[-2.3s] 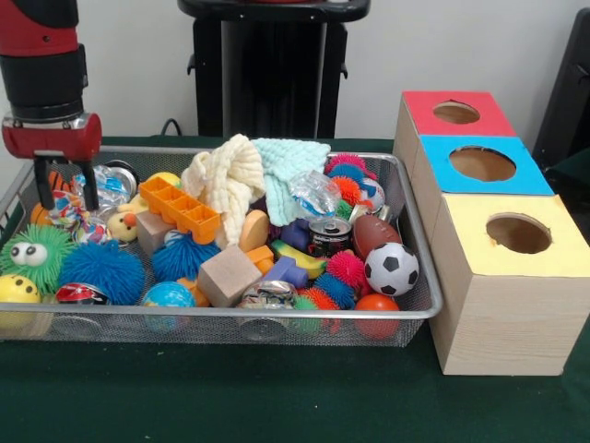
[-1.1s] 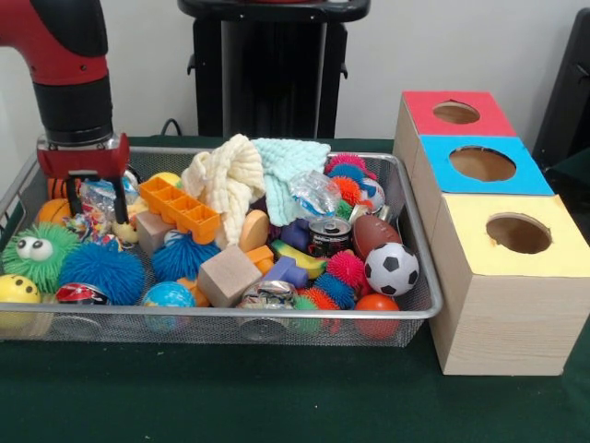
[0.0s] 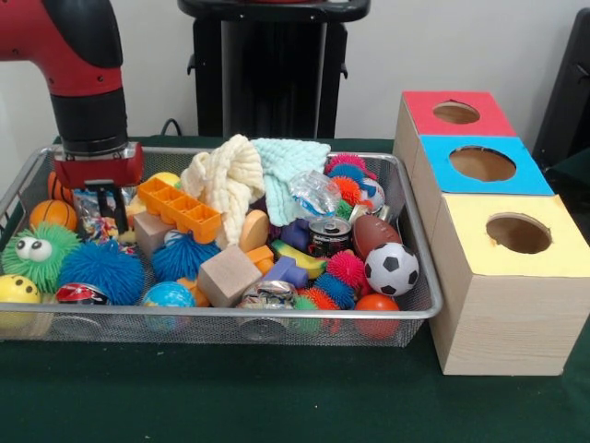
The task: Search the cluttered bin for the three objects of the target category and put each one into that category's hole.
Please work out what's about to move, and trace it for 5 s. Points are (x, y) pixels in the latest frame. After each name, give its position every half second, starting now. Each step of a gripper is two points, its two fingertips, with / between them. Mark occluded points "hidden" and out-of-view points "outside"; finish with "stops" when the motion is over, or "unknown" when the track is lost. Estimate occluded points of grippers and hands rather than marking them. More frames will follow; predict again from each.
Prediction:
crumpled multicolored paper: (106, 238) (124, 223) (151, 198) (192, 165) (238, 128) (280, 119) (320, 152) (361, 192) (402, 203) (427, 191) (446, 178)
long orange plastic brick: (179, 209) (183, 209) (192, 207) (189, 208) stops
gripper: (112, 233)/(112, 233) (126, 216)/(126, 216) (162, 180)/(162, 180) (199, 148)/(199, 148) (246, 102)/(246, 102) (294, 96)/(294, 96) (319, 133)/(319, 133) (361, 173)/(361, 173) (403, 182)/(403, 182) (436, 172)/(436, 172) (466, 165)/(466, 165)

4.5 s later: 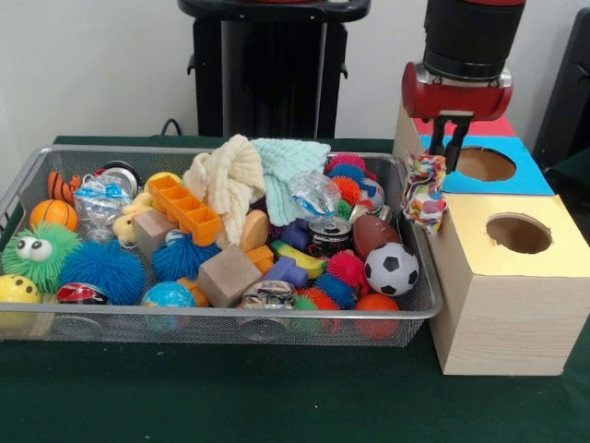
crumpled multicolored paper: (425, 192) (444, 179) (459, 177) (459, 181) (467, 171) (510, 153) (523, 151) (497, 164) (472, 183) (466, 193) (476, 195)
gripper: (438, 171)/(438, 171) (467, 165)/(467, 165) (484, 173)/(484, 173) (481, 177)/(481, 177) (489, 159)/(489, 159) (521, 127)/(521, 127) (532, 124)/(532, 124) (503, 141)/(503, 141) (480, 162)/(480, 162) (478, 176)/(478, 176) (490, 186)/(490, 186)

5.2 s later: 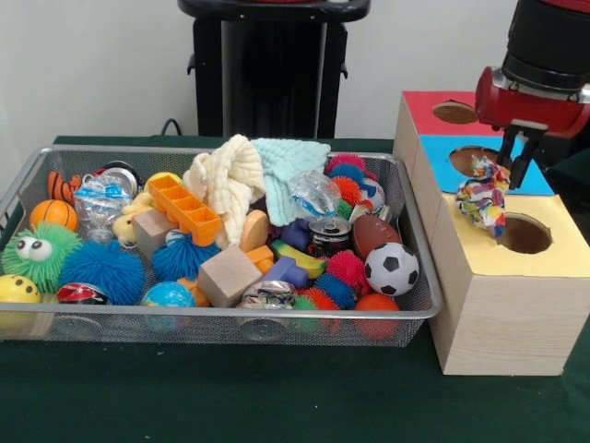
crumpled multicolored paper: (484, 197) (511, 199) (539, 199) (520, 224) (493, 238) (497, 236) (513, 232) (511, 235) (478, 253) (466, 263) (469, 266)
gripper: (495, 186)/(495, 186) (520, 183)/(520, 183) (546, 177)/(546, 177) (540, 194)/(540, 194) (491, 224)/(491, 224) (490, 227)/(490, 227) (518, 220)/(518, 220) (524, 221)/(524, 221) (475, 240)/(475, 240) (460, 250)/(460, 250) (464, 253)/(464, 253)

